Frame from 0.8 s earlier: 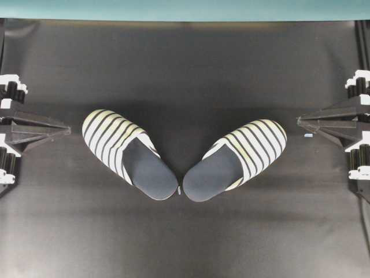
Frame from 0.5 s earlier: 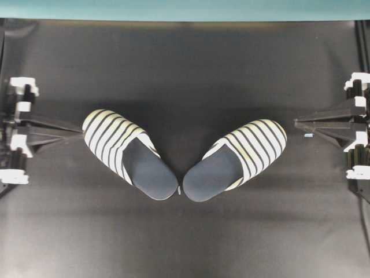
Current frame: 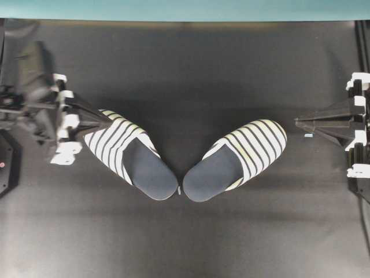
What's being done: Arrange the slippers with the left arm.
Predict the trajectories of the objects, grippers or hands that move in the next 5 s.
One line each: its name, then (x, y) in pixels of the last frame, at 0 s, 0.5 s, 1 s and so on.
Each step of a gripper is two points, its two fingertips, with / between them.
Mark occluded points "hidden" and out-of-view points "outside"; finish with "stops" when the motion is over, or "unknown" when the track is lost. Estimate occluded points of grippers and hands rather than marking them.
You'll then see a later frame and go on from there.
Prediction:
striped slipper: (128, 154) (128, 154) (128, 154) (127, 153) (128, 153) (138, 152) (157, 138) (158, 142) (159, 145) stops
robot's left gripper: (109, 116)/(110, 120) (127, 125)/(130, 129) (119, 123)/(139, 151) (115, 122)/(136, 147) (123, 132)/(126, 135) (141, 121)/(142, 125) (158, 107)/(159, 111) (163, 115)/(164, 119) (164, 125)/(164, 129) (163, 125)/(164, 132) (167, 117)/(165, 148)
robot's right gripper: (300, 126)/(300, 120) (303, 126)/(302, 120) (308, 125)/(308, 120) (308, 127)/(308, 122) (308, 129)/(307, 123) (309, 129)/(308, 124) (310, 131)/(310, 125) stops

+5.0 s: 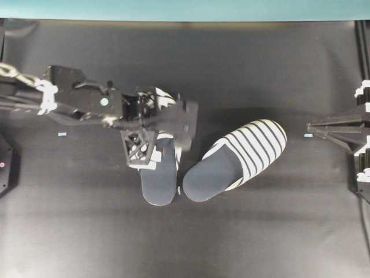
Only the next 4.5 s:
striped slipper: (237, 160) (237, 160) (238, 159) (236, 163) (230, 149) (218, 133) (208, 138) (205, 148) stops
robot's left gripper: (168, 117)/(165, 148) (234, 131)/(218, 161) (249, 128)/(232, 153) (248, 143)/(245, 148) (253, 116)/(252, 121) (214, 99)/(215, 103) (204, 111)/(206, 115) (201, 124)/(203, 127) (202, 126)/(204, 129) (198, 117)/(208, 135)

